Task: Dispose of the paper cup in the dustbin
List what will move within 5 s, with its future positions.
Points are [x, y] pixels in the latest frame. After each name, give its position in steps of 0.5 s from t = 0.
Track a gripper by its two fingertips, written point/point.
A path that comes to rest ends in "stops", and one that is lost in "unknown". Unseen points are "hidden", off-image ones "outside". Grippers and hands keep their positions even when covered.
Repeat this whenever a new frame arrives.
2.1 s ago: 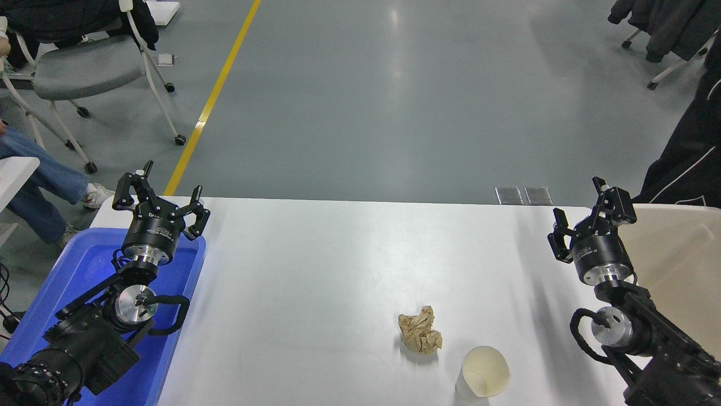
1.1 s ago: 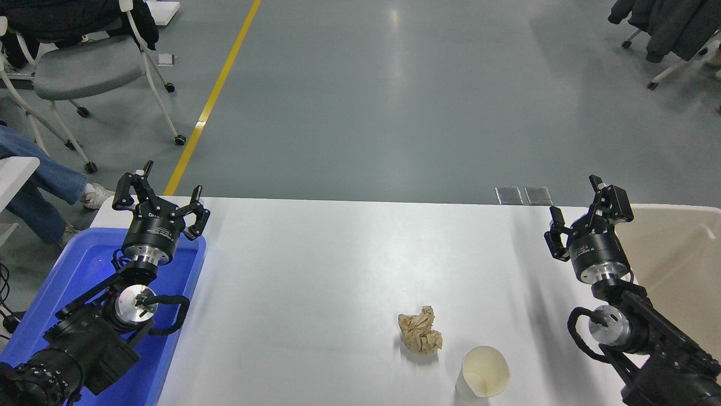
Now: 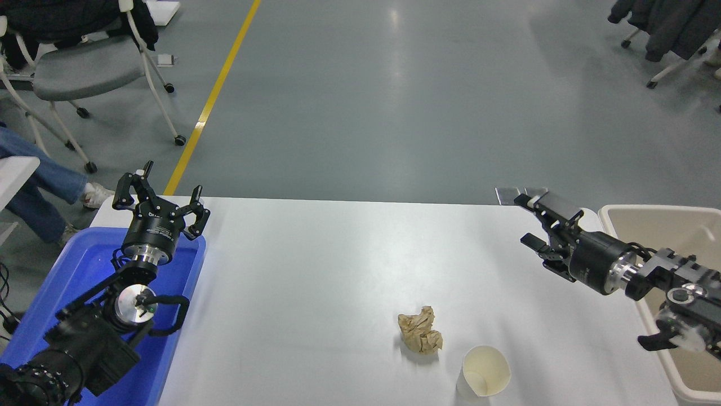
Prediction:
white paper cup: [482, 377] [482, 377] [482, 377] [482, 377] [482, 377] [483, 361] [483, 329] [488, 267] [491, 226] [527, 198] [614, 184]
robot's right gripper: [515, 197]/[520, 232] [487, 273]/[519, 279] [471, 332]/[502, 310] [473, 364]/[496, 331] [485, 354]/[485, 354] [486, 349]/[486, 349] [482, 326]/[482, 326] [497, 249]/[497, 249] [496, 212]/[496, 212] [524, 188]/[524, 188] [628, 176]/[628, 176]

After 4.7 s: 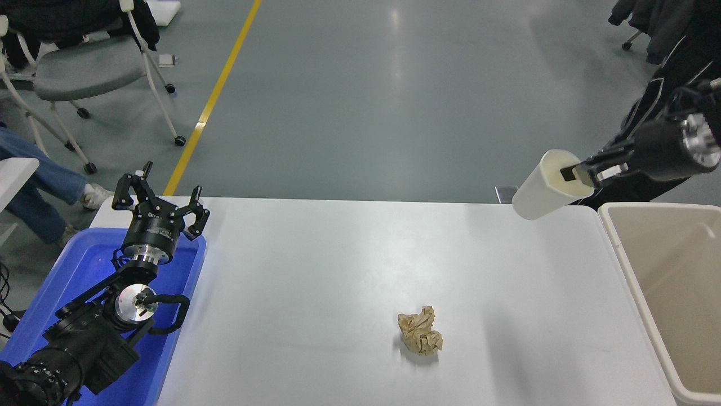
white paper cup: [551, 185] [655, 185] [714, 210] hidden hidden hidden hidden hidden hidden hidden hidden
robot's right gripper: [562, 178]/[562, 178] [670, 181]/[670, 181] outside outside outside outside outside outside [720, 250]/outside [666, 186]/[644, 225] [594, 161]/[565, 194]

